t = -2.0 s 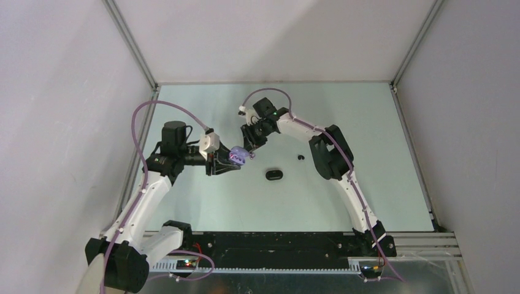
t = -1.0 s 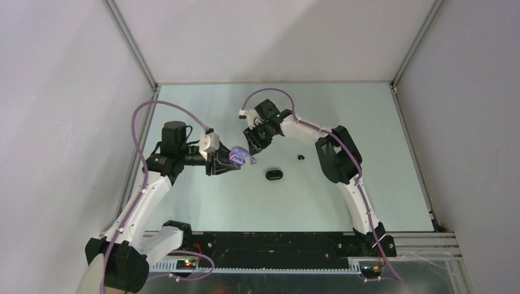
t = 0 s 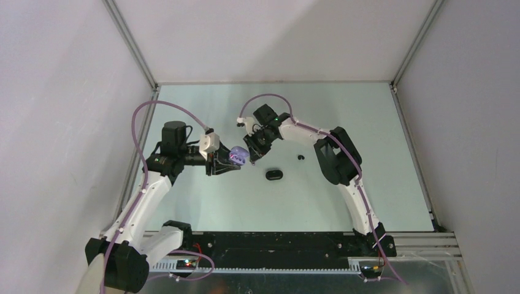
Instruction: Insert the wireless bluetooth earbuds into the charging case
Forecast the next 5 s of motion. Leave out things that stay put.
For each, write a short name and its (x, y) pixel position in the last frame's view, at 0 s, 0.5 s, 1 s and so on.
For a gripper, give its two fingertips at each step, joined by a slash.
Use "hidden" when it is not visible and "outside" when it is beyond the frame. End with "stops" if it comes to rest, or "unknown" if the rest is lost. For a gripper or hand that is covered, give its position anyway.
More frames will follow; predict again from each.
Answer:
purple charging case: (238, 155) (239, 155) (239, 155) (239, 155) (239, 156) (239, 156) (240, 156) (240, 156) (241, 151) (234, 132) (229, 116)
purple earbud: (253, 162) (258, 157) (261, 154) (261, 154) (261, 154) (260, 155) (259, 156) (258, 157) (265, 139) (267, 127) (268, 122)
robot's left gripper: (240, 159)/(241, 166) (240, 159)/(241, 166) (241, 159)/(241, 167) (241, 159)/(241, 166) (241, 160)/(242, 167) (242, 160)/(242, 167) (242, 160)/(242, 167) (242, 160)/(242, 167) (243, 156)/(244, 163) (235, 127)/(239, 133) (223, 112)/(228, 118)
robot's right gripper: (252, 161)/(254, 159) (264, 147)/(266, 147) (263, 142)/(265, 142) (265, 153)/(267, 152) (263, 152)/(266, 151) (261, 153)/(264, 152) (260, 154)/(263, 153) (259, 156)/(260, 156) (268, 138)/(268, 138) (282, 121)/(282, 121) (268, 121)/(268, 121)

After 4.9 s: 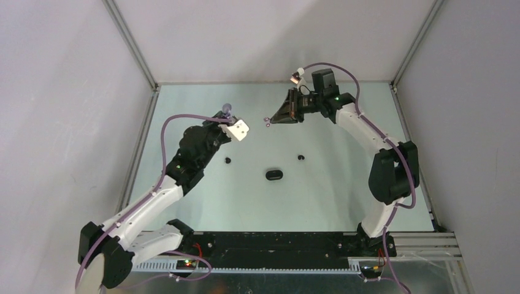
purple charging case: (227, 114) (251, 138) (265, 154) (264, 159) (258, 157) (256, 154) stops
purple earbud: (266, 122) (282, 121) (299, 130) (296, 145) (297, 162) (297, 160) (297, 160) (297, 161) (299, 164) stops
robot's left gripper: (223, 112)/(228, 118) (255, 140)/(258, 147) (267, 160)/(267, 167) (269, 168)/(267, 174) (260, 164)/(260, 170) (258, 160)/(258, 166) stops
robot's right gripper: (271, 121)/(271, 122) (278, 121)/(278, 121) (304, 129)/(304, 129) (298, 150)/(298, 148) (319, 147)/(319, 146) (312, 130)/(316, 125) (286, 155)/(289, 154) (292, 158)/(294, 157) (300, 167)/(302, 166) (307, 167)/(309, 165) (291, 159)/(292, 157)

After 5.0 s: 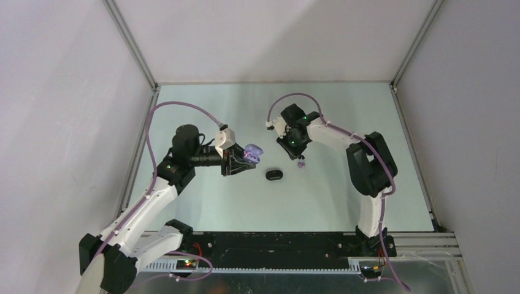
purple earbud: (301, 164) (305, 168) (313, 175) (318, 179) stops
robot's right gripper: (292, 159)/(294, 157) (294, 164)/(296, 163) (310, 175)/(312, 174) (314, 179)/(315, 178) (311, 180)/(312, 179) (323, 187)/(324, 186) (325, 185)/(326, 184) (322, 186)/(323, 185) (323, 172)/(324, 171) (327, 178)/(328, 177) (321, 181)/(322, 180)

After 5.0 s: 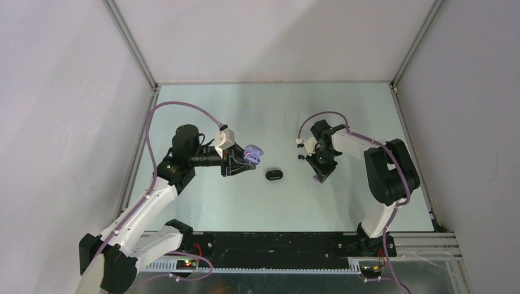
robot's right gripper: (321, 181)/(322, 180) (319, 173)/(320, 172) (314, 170)/(316, 168) (316, 175)/(319, 171) (318, 184)/(320, 177) (314, 186)/(315, 179) (316, 183)/(317, 176) (318, 178)/(320, 173) (316, 172)/(317, 171) (313, 166)/(313, 166) (312, 148)/(312, 148)

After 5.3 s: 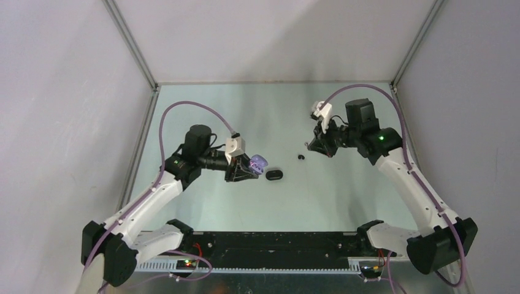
purple earbud: (307, 145) (289, 172) (276, 179) (271, 179) (269, 179) stops
robot's right gripper: (308, 147)/(308, 147) (292, 172)/(292, 172) (277, 181)/(277, 180) (272, 179)/(272, 179) (269, 179)/(269, 179) (268, 179)/(268, 179) (267, 179)/(267, 178) (267, 180)/(267, 177) (265, 180)/(265, 175) (269, 176)/(270, 169) (272, 185)/(272, 174)

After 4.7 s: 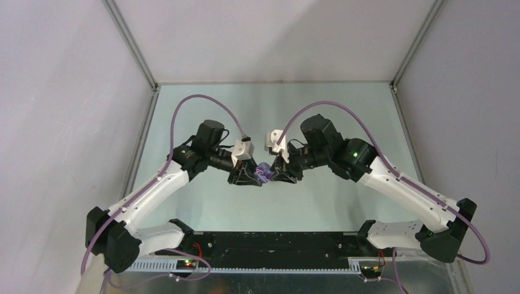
robot's right gripper: (270, 179)/(270, 171) (275, 187)/(275, 176) (274, 188)/(274, 176) (274, 189)/(274, 177) (274, 188)/(274, 176) (271, 188)/(270, 176) (269, 187)/(269, 177) (269, 186)/(269, 176) (269, 183)/(269, 175) stops

